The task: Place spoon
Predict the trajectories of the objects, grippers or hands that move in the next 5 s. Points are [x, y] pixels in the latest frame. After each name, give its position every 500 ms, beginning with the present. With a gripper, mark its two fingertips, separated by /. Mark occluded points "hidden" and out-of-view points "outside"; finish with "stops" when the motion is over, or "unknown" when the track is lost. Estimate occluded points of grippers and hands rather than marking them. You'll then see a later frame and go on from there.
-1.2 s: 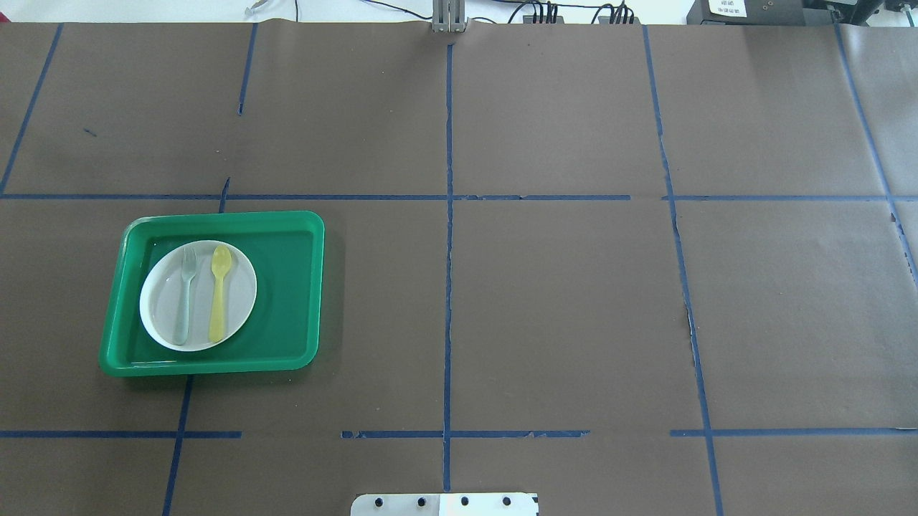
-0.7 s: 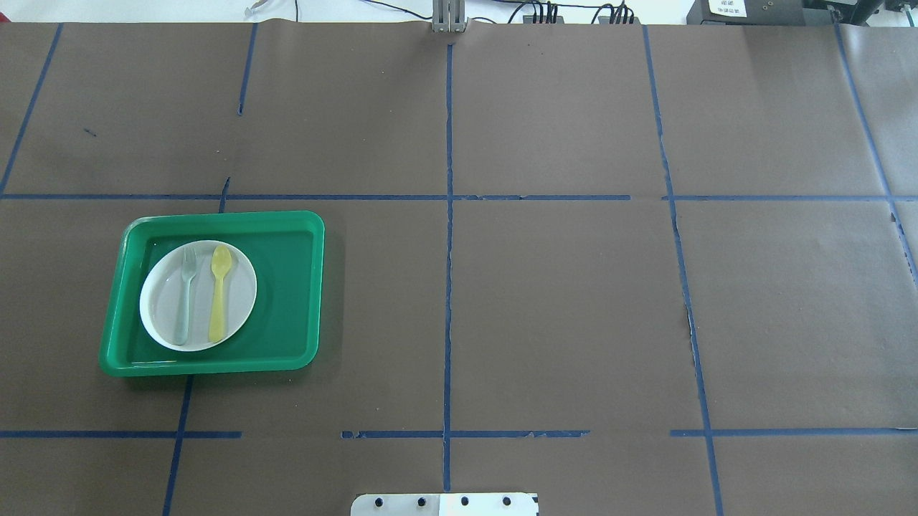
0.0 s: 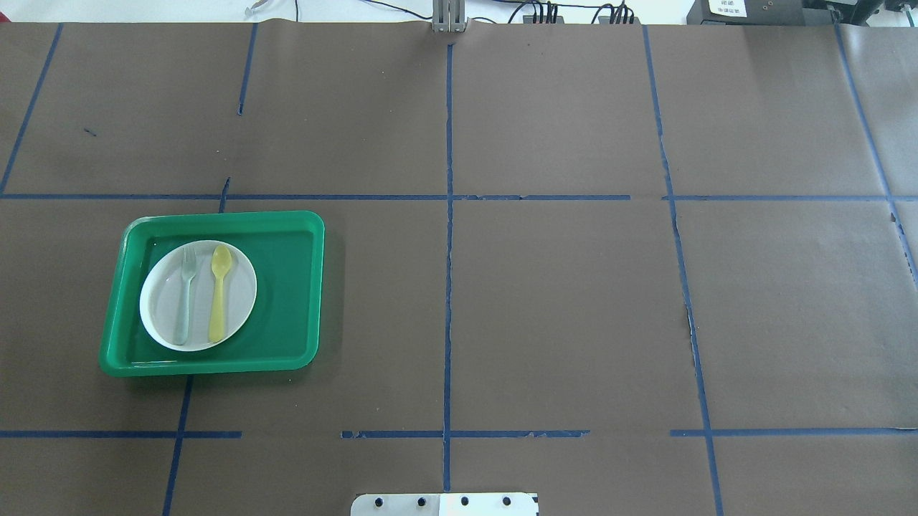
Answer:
yellow plastic spoon: [219, 292] [219, 292] [219, 292] [219, 292] [219, 292] [219, 292] [219, 292] [220, 292] [221, 290] [236, 281] [272, 275]
robot's left gripper: outside outside [34, 215]/[89, 222] [130, 247]/[184, 248] [177, 269]/[229, 268] [192, 280]/[237, 278] [207, 288]/[234, 287] [209, 291]/[235, 290] [216, 289]/[225, 289] [225, 280]/[234, 280] [280, 273]/[289, 272]

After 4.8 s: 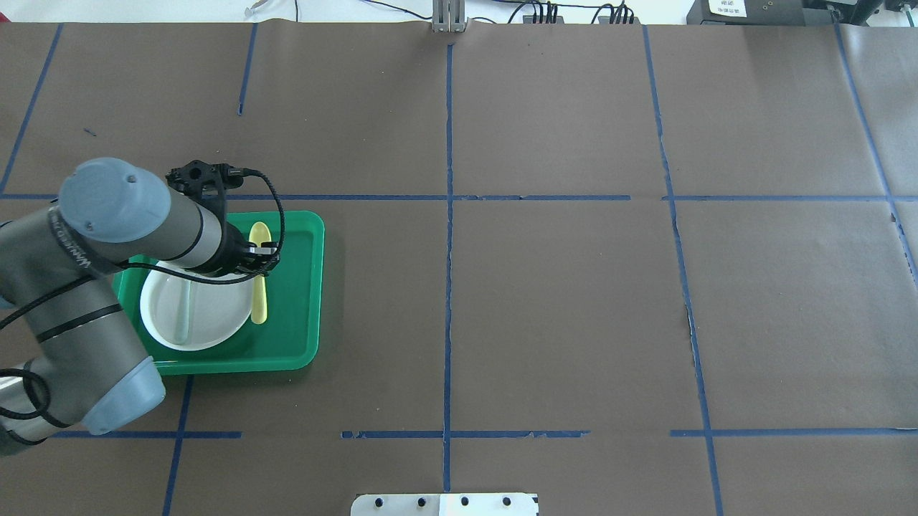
yellow plastic spoon: [260, 271] [287, 279] stops
robot's left gripper: [255, 271]/[264, 270] [288, 280]/[297, 279] [288, 281]/[296, 280] [280, 284]/[290, 283] [273, 278]/[296, 276] [196, 227]/[253, 226] outside/[57, 187] outside outside stops

